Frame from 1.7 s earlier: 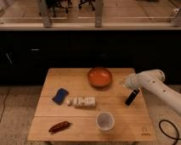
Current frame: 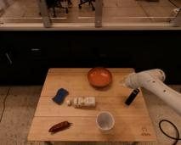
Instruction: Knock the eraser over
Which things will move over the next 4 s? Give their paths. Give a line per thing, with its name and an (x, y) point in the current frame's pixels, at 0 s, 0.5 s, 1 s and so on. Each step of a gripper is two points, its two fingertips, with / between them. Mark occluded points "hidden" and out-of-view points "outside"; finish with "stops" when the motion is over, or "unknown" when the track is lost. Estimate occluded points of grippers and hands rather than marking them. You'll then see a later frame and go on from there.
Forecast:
black eraser: (132, 97) (132, 97) (132, 97) (132, 97) (132, 97) (132, 97) (132, 97) (133, 98) (140, 106)
robot's right gripper: (121, 83)/(122, 79) (122, 82)/(122, 81) (122, 82)/(123, 81) (126, 82)/(127, 81) (130, 84)/(130, 83) (130, 84)/(131, 83) (131, 84)/(131, 83) (133, 86)/(134, 86) (135, 90)/(136, 89)

